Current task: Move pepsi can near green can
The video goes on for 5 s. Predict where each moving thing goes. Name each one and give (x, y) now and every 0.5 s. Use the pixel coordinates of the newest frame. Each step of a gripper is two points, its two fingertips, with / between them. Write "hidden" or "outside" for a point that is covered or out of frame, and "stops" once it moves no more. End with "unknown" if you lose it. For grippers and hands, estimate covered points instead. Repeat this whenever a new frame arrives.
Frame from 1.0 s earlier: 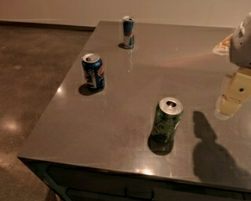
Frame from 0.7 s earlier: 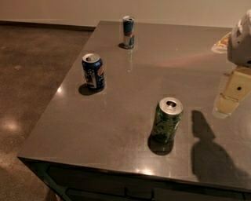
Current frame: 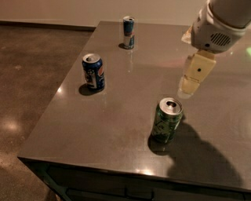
blue pepsi can: (93, 73) (93, 73) (93, 73) (93, 73) (93, 73) (94, 72) (95, 71) (103, 66) (116, 66) (132, 78) (144, 89)
robot gripper: (183, 96)/(183, 39) (151, 91)/(158, 40) (122, 88)/(133, 41) (98, 86)/(111, 42) (84, 83)/(99, 45) (78, 78)/(93, 50) (85, 72)/(95, 59) (92, 67)/(102, 54) (105, 66)/(115, 53) (120, 77)/(130, 64) (132, 88)/(142, 75)

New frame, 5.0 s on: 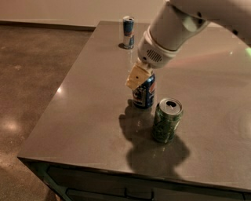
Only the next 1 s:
blue pepsi can: (144, 89) (151, 93) (157, 97)
robot gripper: (132, 88)/(142, 75) (137, 96)/(153, 71) (142, 103)/(164, 68)

